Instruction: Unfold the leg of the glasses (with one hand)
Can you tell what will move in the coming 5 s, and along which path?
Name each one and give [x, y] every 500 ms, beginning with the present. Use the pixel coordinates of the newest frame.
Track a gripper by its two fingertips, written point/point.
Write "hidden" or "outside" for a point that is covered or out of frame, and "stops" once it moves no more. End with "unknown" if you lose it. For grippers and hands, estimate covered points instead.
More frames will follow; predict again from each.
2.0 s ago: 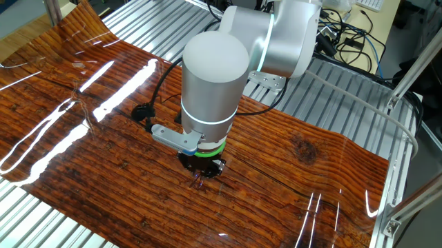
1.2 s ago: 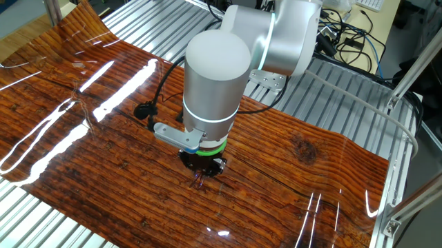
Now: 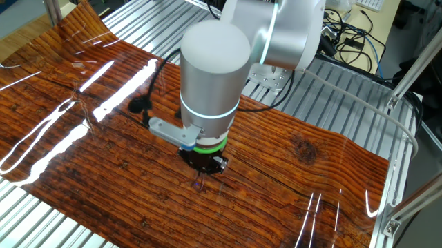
thin-framed glasses: [200, 179] [200, 174] [200, 166] [202, 163] [205, 162] [199, 169] [197, 176] [196, 178] [198, 181] [197, 180] [195, 179]
black two-finger gripper: [198, 172]/[201, 173] [197, 167]/[200, 168] [196, 160]/[199, 162] [196, 158]/[200, 160] [198, 157]/[201, 158] [192, 164]/[196, 166] [189, 169]/[193, 171] [190, 171]/[193, 173] [191, 177]/[194, 178] stops

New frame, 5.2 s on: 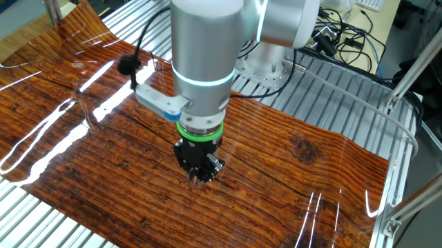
black two-finger gripper: [189, 180]/[194, 183] [186, 180]/[193, 183] [182, 175]/[190, 178] [179, 170]/[188, 173] [180, 170]/[189, 172] [181, 171]/[190, 174] [181, 172]/[190, 175] [183, 174]/[190, 176] stops

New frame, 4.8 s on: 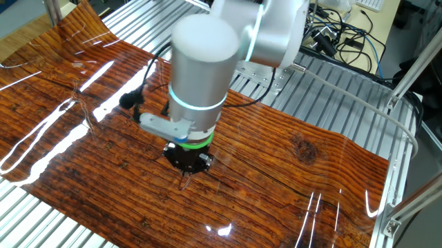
thin-framed glasses: [186, 177] [189, 176] [189, 176] [189, 176] [194, 177] [195, 179] [195, 178] [192, 177] stops
black two-finger gripper: [182, 175]/[185, 176] [186, 174]/[189, 175] [186, 174]/[189, 174] [184, 173]/[187, 174] [179, 172]/[181, 173] [178, 172]/[180, 173] [176, 170]/[179, 172] [173, 169]/[176, 171] stops

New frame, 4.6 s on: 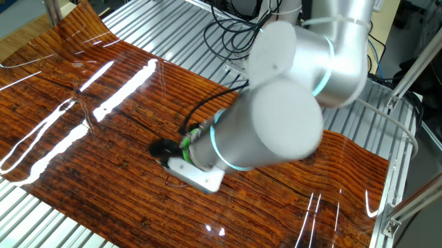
thin-framed glasses: [189, 176] [189, 176] [188, 176] [187, 175] [189, 177] [190, 180] [188, 185] stops
black two-finger gripper: [171, 169]/[173, 170] [170, 169]/[173, 170] [169, 169]/[172, 170] [169, 168]/[172, 170] [170, 169]/[173, 170] [171, 169]/[174, 170] [172, 168]/[175, 169] [173, 169]/[178, 171] [174, 171]/[180, 173] [174, 171]/[183, 174] [175, 172]/[184, 174]

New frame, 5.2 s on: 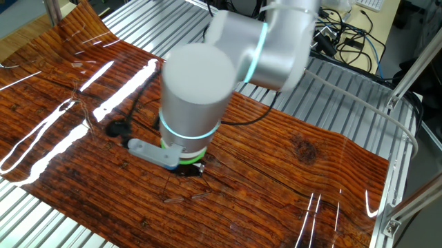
black two-finger gripper: [175, 172]/[184, 174] [173, 170]/[182, 173] [174, 168]/[183, 171] [176, 167]/[185, 169] [176, 166]/[185, 169] [175, 166]/[187, 170] [172, 167]/[191, 172] stops

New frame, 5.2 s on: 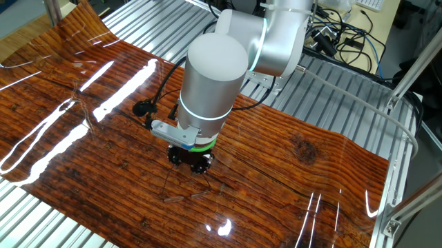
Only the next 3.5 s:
black two-finger gripper: [173, 168]/[191, 173] [169, 167]/[199, 175] [168, 166]/[204, 176] [168, 165]/[203, 175] [171, 162]/[195, 169] [179, 153]/[183, 155] [176, 144]/[180, 145] [172, 139]/[175, 141]

